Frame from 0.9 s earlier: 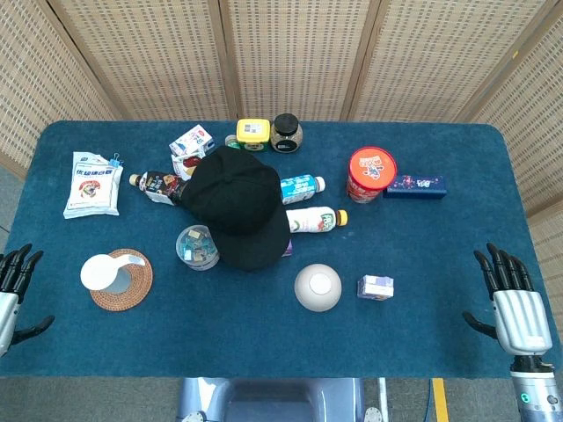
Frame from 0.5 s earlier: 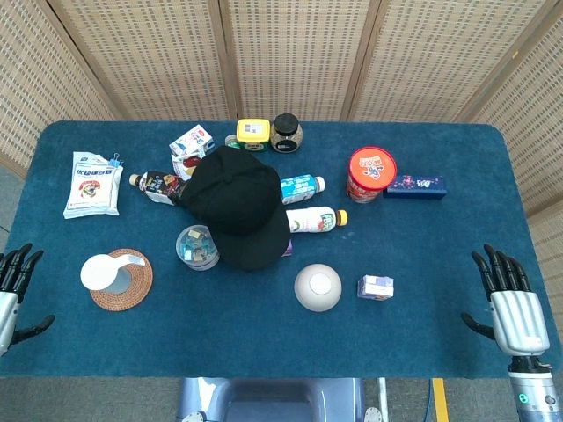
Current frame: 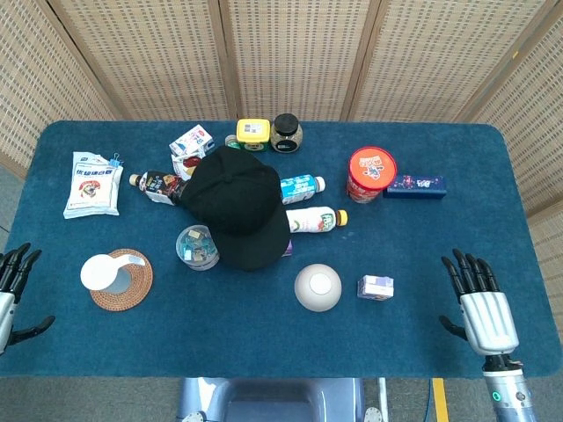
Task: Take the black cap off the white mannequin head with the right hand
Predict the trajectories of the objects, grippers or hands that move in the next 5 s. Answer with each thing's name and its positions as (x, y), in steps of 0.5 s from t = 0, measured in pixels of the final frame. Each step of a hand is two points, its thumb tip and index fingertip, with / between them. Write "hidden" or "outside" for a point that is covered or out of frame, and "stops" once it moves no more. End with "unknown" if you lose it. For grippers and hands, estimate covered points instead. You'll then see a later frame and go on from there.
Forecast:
black baseball cap: (238, 207) (238, 207) (238, 207) (238, 207) (238, 207) (238, 207) (238, 207) (238, 207) (237, 207) (236, 202) (240, 172)
left robot hand: (54, 317)/(40, 251) (55, 314)/(40, 247) (56, 314)/(40, 247) (56, 313)/(41, 246) (56, 312)/(41, 245) (56, 312)/(40, 245) (52, 313)/(36, 245) (46, 312)/(26, 244) stops
right robot hand: (440, 317)/(442, 258) (407, 306)/(404, 248) (365, 307)/(348, 259) (331, 307)/(306, 264) (301, 301)/(274, 265) (269, 286)/(243, 261) (258, 273)/(235, 253) (253, 265)/(230, 254) (251, 262)/(231, 254) (250, 253)/(231, 246) (263, 212)/(245, 202)

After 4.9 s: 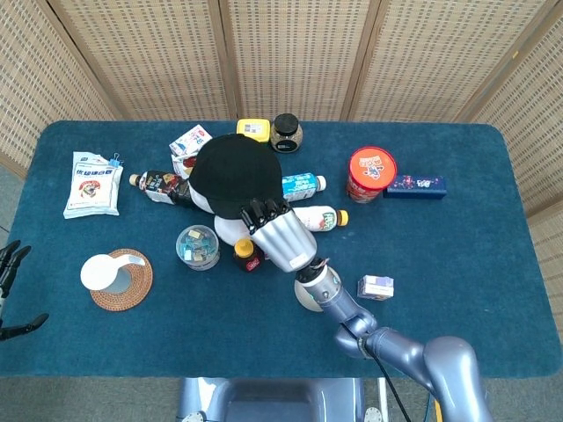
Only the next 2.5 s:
black baseball cap: (238, 178) (251, 151) (294, 126) (334, 151) (349, 177) (340, 202)
left robot hand: (48, 315)/(30, 246) (48, 315)/(31, 247) (50, 318)/(34, 249) (52, 321)/(38, 252) (57, 326)/(46, 257) (57, 328)/(47, 259)
right robot hand: (260, 218)/(242, 209) (275, 186)/(257, 174) (310, 162)/(291, 151) (339, 183)/(321, 175) (354, 215)/(337, 207) (360, 239)/(340, 220)

